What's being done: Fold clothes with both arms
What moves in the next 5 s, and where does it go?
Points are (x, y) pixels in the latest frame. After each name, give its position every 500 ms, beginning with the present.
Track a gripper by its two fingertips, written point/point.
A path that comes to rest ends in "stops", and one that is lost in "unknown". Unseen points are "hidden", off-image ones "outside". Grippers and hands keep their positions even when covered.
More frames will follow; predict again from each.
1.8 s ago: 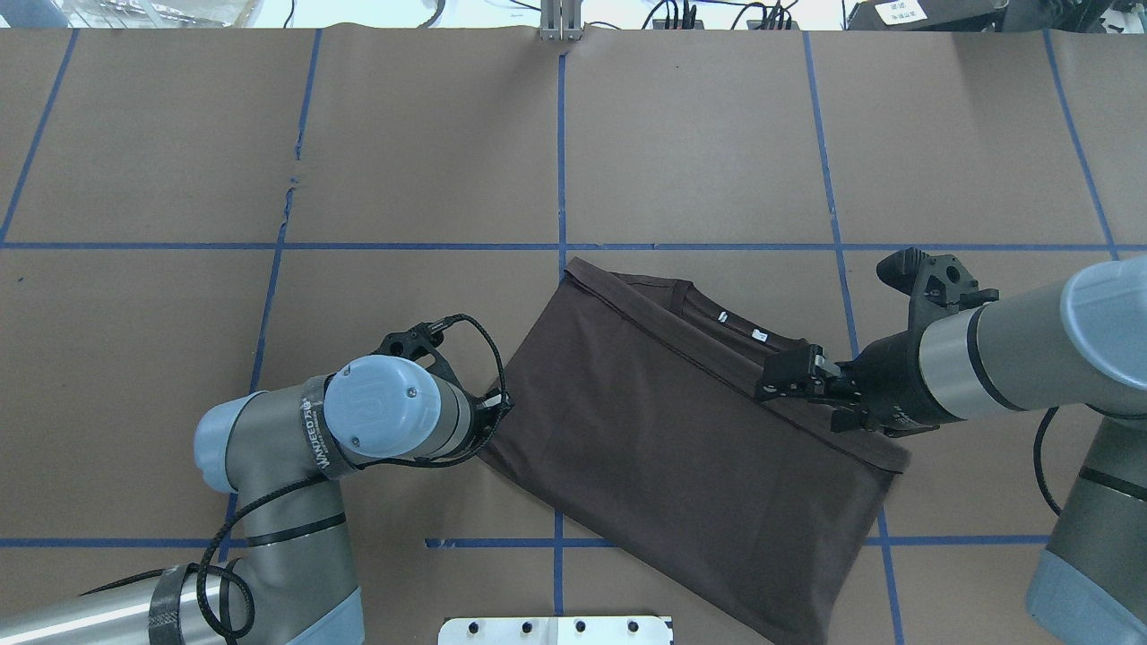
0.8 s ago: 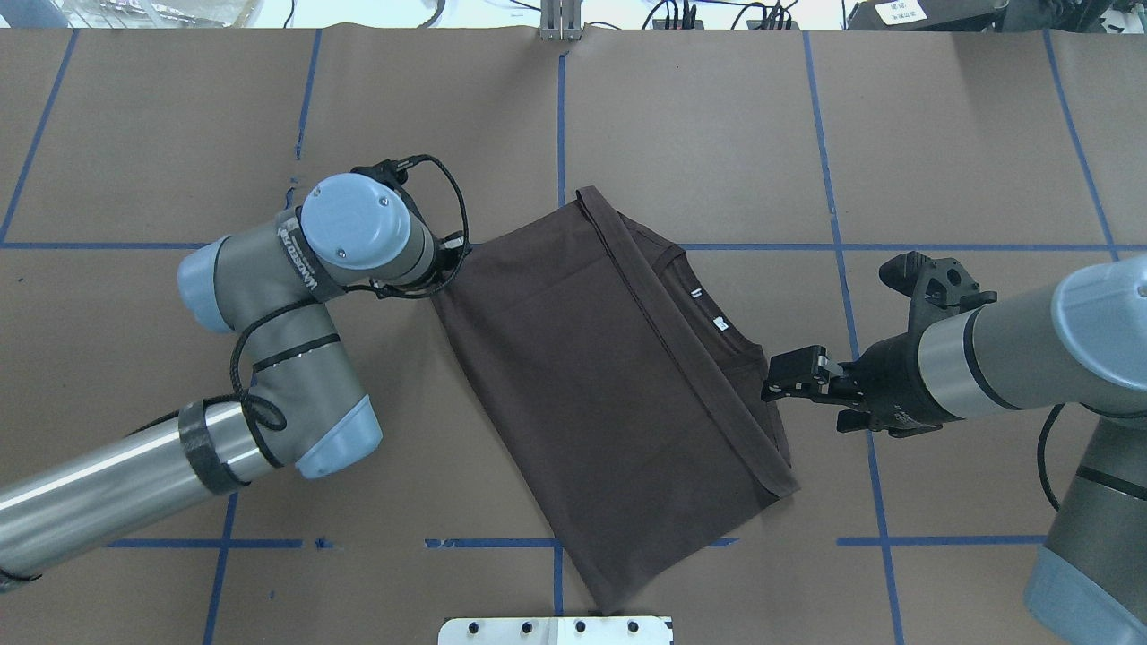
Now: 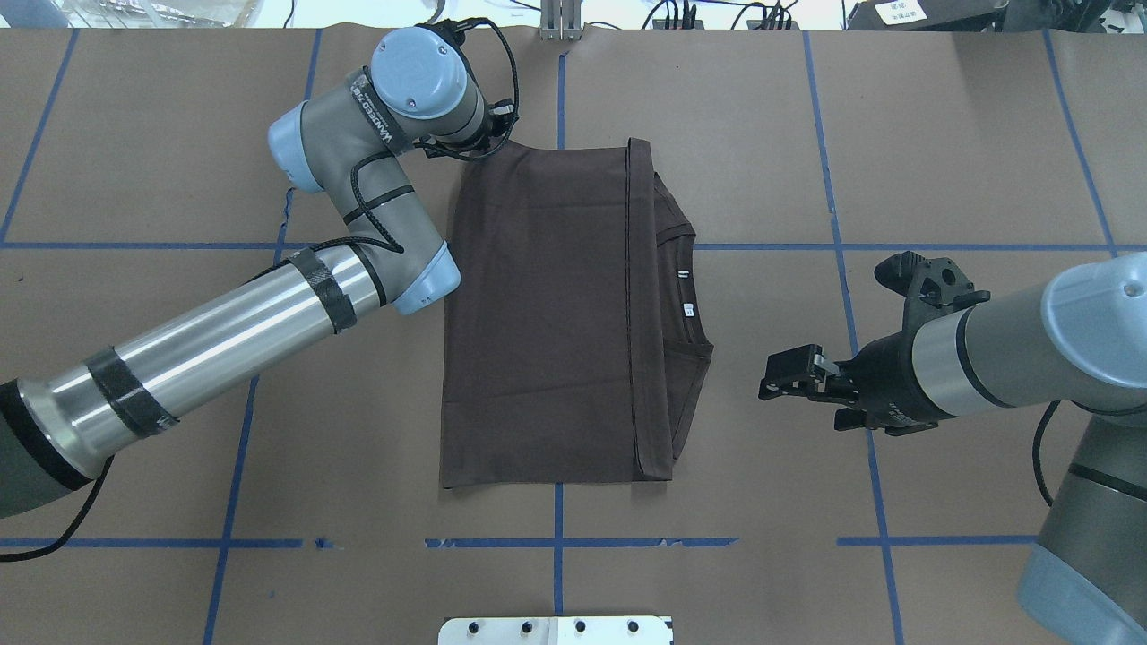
robot's left gripper: (480, 143)/(481, 142) (444, 132)/(494, 115) (369, 177)/(434, 163) (346, 202)/(416, 189) (342, 208)/(413, 195) (343, 211)/(413, 197) (344, 212)/(415, 199) (350, 217)/(420, 204) (352, 218)/(422, 204) (363, 242)/(433, 225) (428, 404)/(487, 368)
robot's right gripper: (763, 392)/(832, 420) (762, 396)/(831, 423) (711, 410)/(782, 426) (635, 457)/(708, 461) (616, 466)/(686, 466) (631, 463)/(700, 461) (646, 463)/(715, 461) (677, 447)/(746, 444) (744, 442)/(815, 438) (721, 388)/(796, 386) (688, 375)/(765, 375)

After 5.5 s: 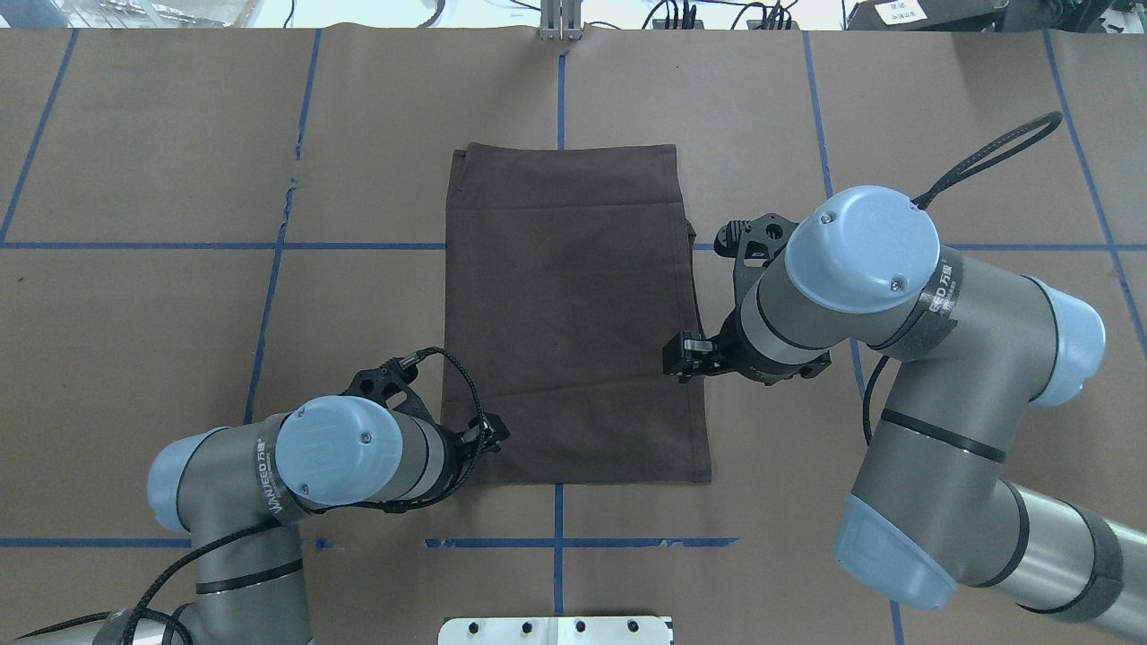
robot's left gripper: (438, 483)/(494, 444) (436, 489)/(491, 451) (437, 487)/(488, 451) (435, 480)/(486, 444) (442, 475)/(479, 448) (456, 465)/(466, 458) stops
robot's right gripper: (684, 376)/(762, 377) (685, 375)/(762, 376) (685, 374)/(763, 375) (686, 374)/(764, 375) (686, 374)/(764, 375) (686, 374)/(764, 375) (686, 375)/(764, 378) (668, 402)/(744, 421) (642, 408)/(709, 440) (646, 419)/(706, 454) (655, 431)/(715, 465)

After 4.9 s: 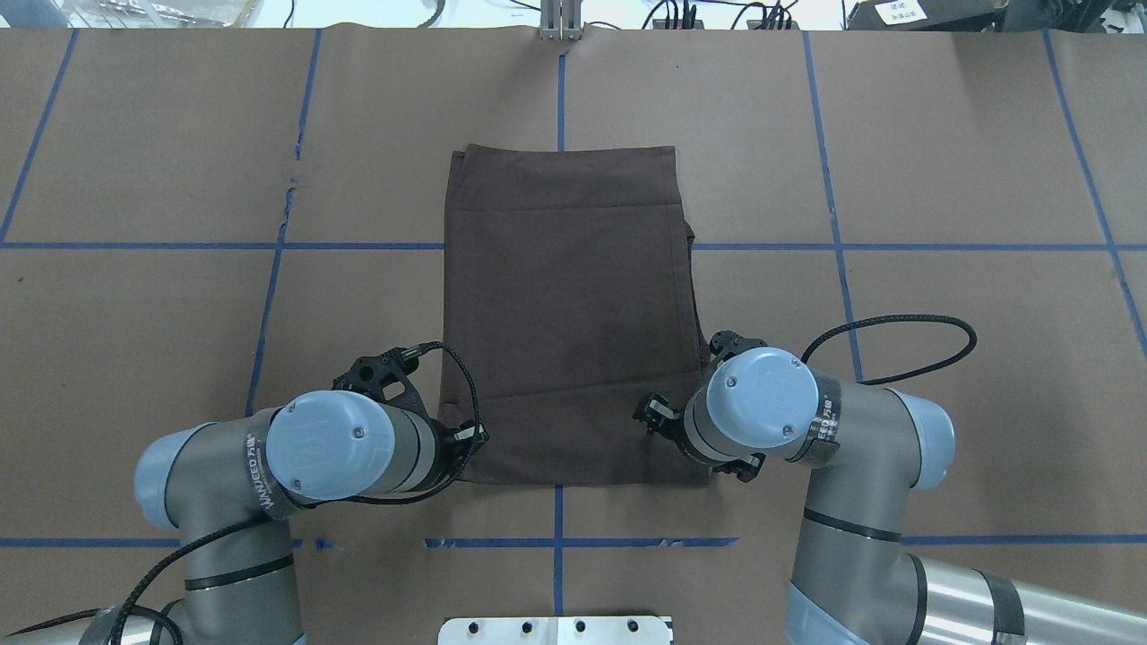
dark brown T-shirt: (572, 319) (572, 319) (572, 319) (573, 319) (575, 319) (575, 320) (571, 341) (566, 374) (564, 348) (563, 327) (564, 309)
robot's left gripper: (458, 457)/(459, 456) (457, 454)/(458, 453) (456, 452)/(457, 451) (456, 452)/(457, 451) (456, 452)/(458, 451) (456, 452)/(458, 451) (452, 467)/(453, 467) (437, 520)/(438, 519) (427, 468)/(429, 467) (433, 353)/(434, 353) (447, 248)/(448, 247)
robot's right gripper: (655, 430)/(715, 464) (654, 441)/(713, 474) (653, 444)/(706, 474) (658, 449)/(690, 467) (667, 451)/(677, 457) (664, 446)/(667, 448) (660, 452)/(663, 454) (661, 504)/(664, 505) (662, 448)/(665, 450) (647, 351)/(650, 353) (640, 275)/(642, 277)

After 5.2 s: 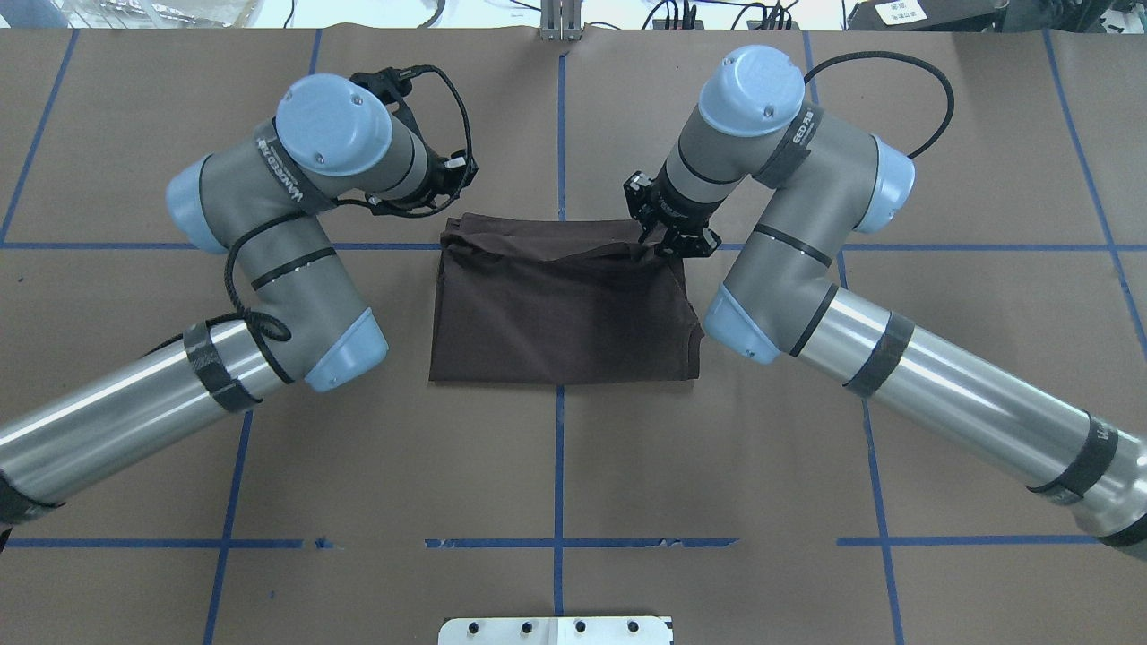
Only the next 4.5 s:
robot's left gripper: (435, 199)/(448, 193) (367, 150)/(427, 135) (265, 115)/(331, 108) outside/(61, 73) outside outside outside outside stops
robot's right gripper: (648, 243)/(656, 250) (662, 170)/(709, 209) (697, 130)/(754, 172) (903, 105)/(976, 121) outside outside outside outside outside outside

